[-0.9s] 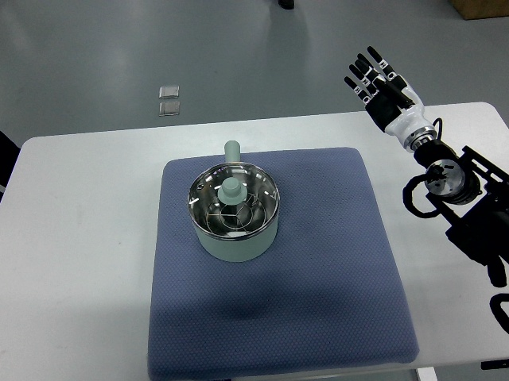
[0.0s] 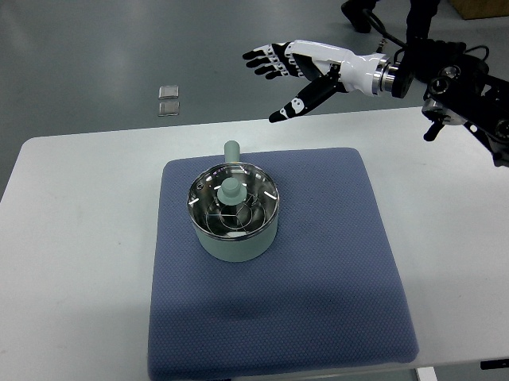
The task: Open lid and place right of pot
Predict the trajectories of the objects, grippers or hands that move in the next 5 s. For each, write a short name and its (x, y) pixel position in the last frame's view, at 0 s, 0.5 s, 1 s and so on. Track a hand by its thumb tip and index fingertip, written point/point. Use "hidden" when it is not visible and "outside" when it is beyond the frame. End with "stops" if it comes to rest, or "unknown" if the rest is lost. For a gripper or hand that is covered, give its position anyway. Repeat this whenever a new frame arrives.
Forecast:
glass lid with green knob: (233, 199) (233, 199) (233, 199) (233, 199) (233, 199) (233, 199) (239, 187) (247, 171) (299, 164) (350, 179) (334, 207)
black and white robot hand: (271, 119)/(244, 56) (259, 149)/(222, 102) (246, 178)/(201, 148) (245, 197)/(196, 181) (247, 196)/(210, 188) (241, 191)/(216, 190) (247, 177)/(223, 176) (255, 160)/(231, 159) (308, 154)/(286, 150) (360, 171)/(339, 165) (344, 199)/(322, 189)

